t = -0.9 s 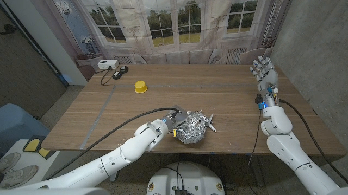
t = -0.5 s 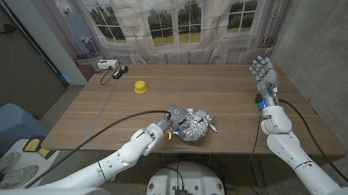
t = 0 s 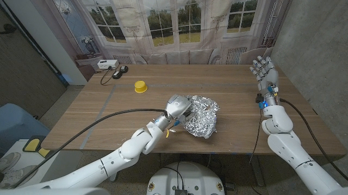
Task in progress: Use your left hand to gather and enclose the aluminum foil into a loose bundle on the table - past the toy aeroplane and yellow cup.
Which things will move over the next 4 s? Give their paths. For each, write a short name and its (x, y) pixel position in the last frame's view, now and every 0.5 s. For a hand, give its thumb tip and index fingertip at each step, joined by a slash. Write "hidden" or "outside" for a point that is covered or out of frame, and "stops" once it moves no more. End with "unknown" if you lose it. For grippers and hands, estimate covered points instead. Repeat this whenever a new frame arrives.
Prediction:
crumpled aluminum foil: (201, 116) (203, 111) (196, 116) (189, 119) (191, 115) (192, 113) stops
grey toy aeroplane: (208, 122) (208, 122) (208, 122) (205, 123) (203, 124) stops
left robot hand: (192, 115)/(197, 107) (195, 110)/(200, 103) (191, 114)/(197, 108) (185, 116)/(192, 111) (184, 116)/(191, 111) (187, 120)/(192, 110) (191, 119)/(196, 104) (192, 108)/(195, 90) (194, 99)/(194, 82)

